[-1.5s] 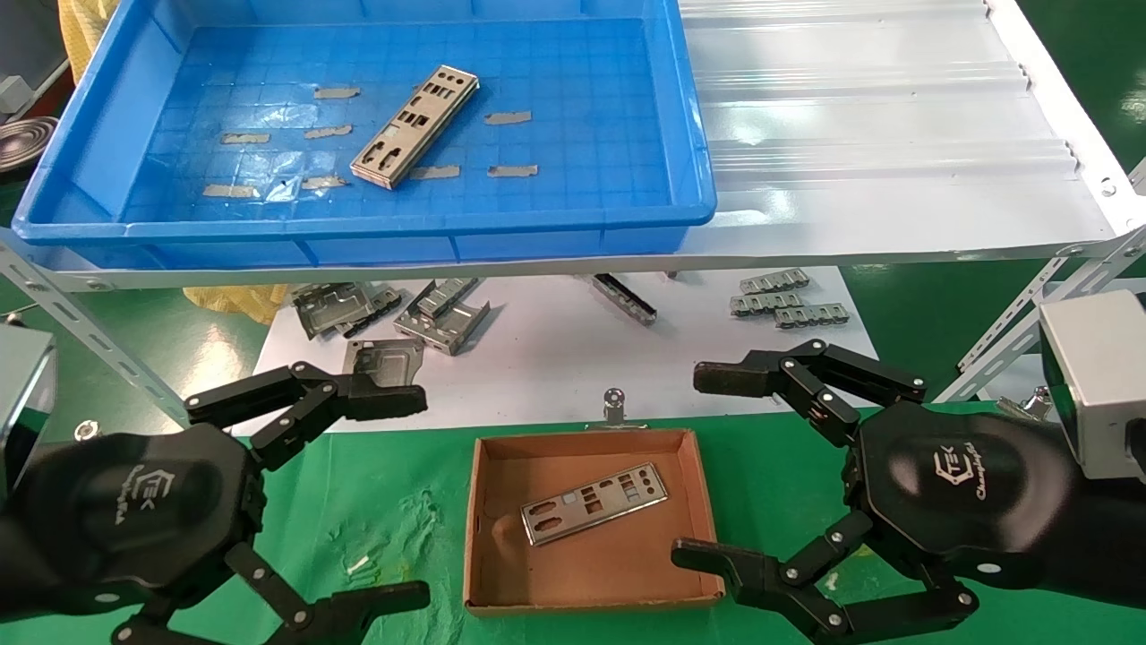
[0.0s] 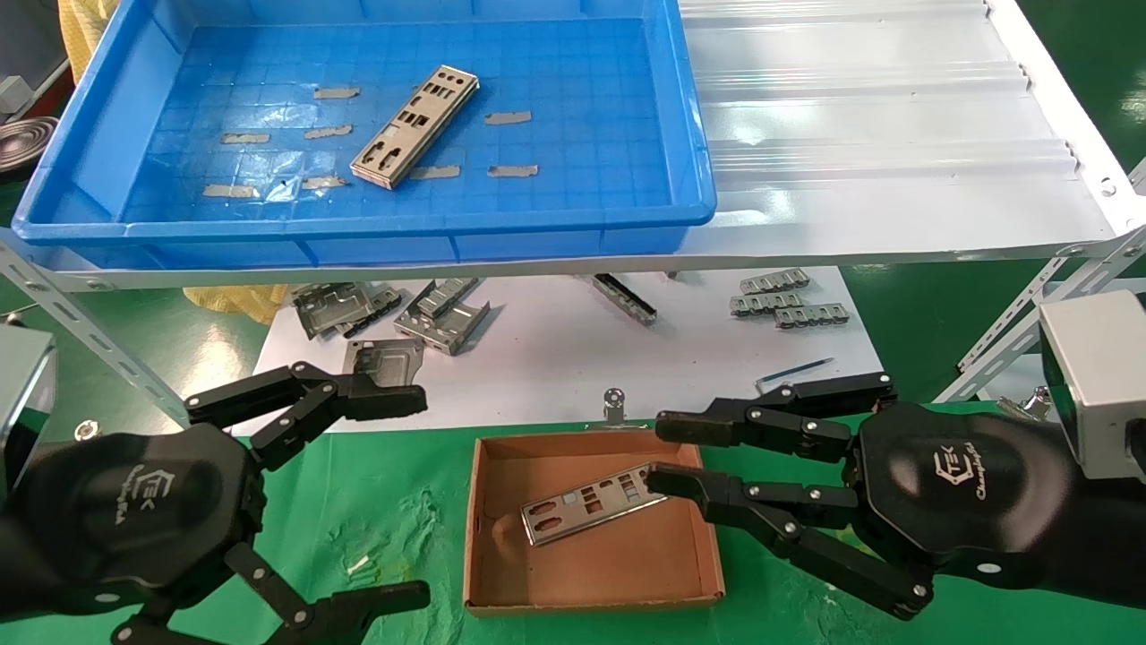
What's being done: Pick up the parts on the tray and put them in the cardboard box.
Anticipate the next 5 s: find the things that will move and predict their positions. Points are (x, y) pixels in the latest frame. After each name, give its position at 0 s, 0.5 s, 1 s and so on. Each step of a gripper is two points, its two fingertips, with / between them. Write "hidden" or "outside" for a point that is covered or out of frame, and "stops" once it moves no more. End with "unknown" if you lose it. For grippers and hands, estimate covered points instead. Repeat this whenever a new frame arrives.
metal I/O shield plate: (414, 125) (414, 125) (414, 125) (414, 125) (414, 125) (414, 125) (414, 125) (408, 109) (406, 95) (406, 65) (425, 92)
metal I/O shield plate: (415, 127) (415, 127) (415, 127) (415, 127) (415, 127) (415, 127) (415, 127) (410, 115) (416, 114) (442, 123) (446, 135)
robot's left gripper: (405, 554)/(404, 396) (438, 296)/(411, 184) (472, 82)/(420, 20) (462, 69)/(402, 23) (466, 90)/(408, 47) (461, 98)/(407, 57) (454, 98)/(415, 69) (444, 75)/(421, 58) (439, 48)/(417, 30) (442, 38)/(420, 18) (467, 35)/(447, 13)
robot's right gripper: (655, 487)/(662, 418) (654, 459)/(655, 442) (654, 455)/(654, 446) (654, 455)/(654, 446) (653, 462)/(656, 440) (657, 495)/(665, 412) (673, 536)/(685, 385) (683, 553)/(694, 376) stops

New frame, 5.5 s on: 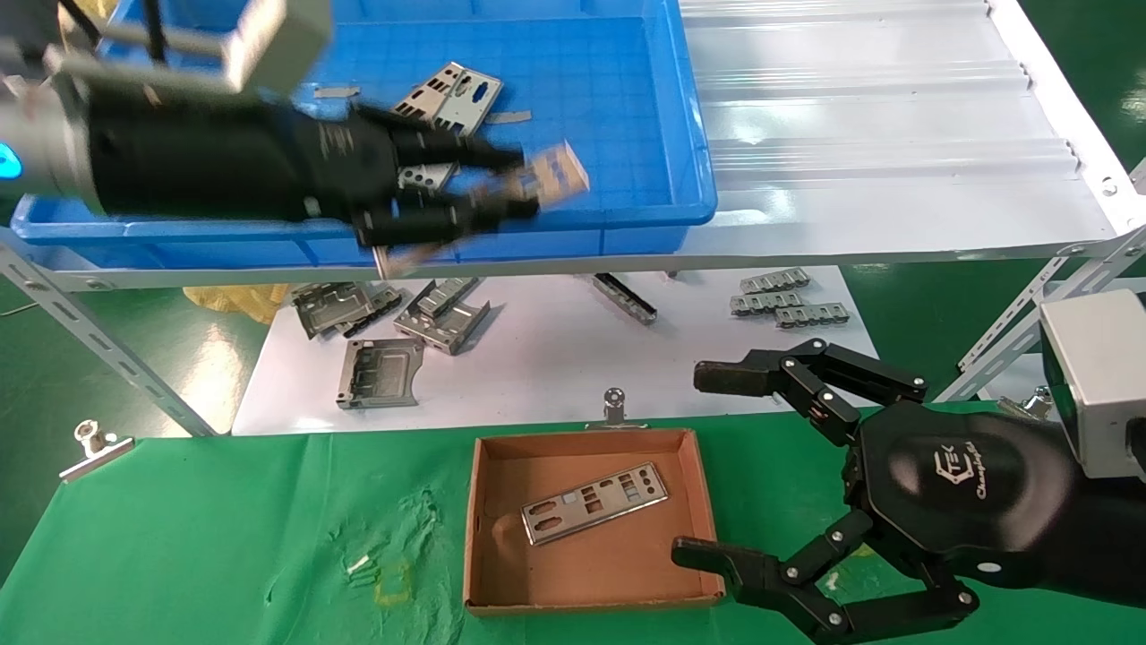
metal I/O shield plate: (482, 210) (518, 314) (555, 418) (584, 502) stops
robot's left gripper: (523, 203)/(514, 171) (582, 458)/(582, 424) (614, 522)/(614, 490) (622, 501)/(620, 462) (621, 529)/(615, 459) (610, 542)/(601, 451) (578, 505)/(563, 412) (526, 480)/(509, 381) (466, 490)/(452, 374) (409, 557)/(408, 404) (399, 577)/(401, 414)

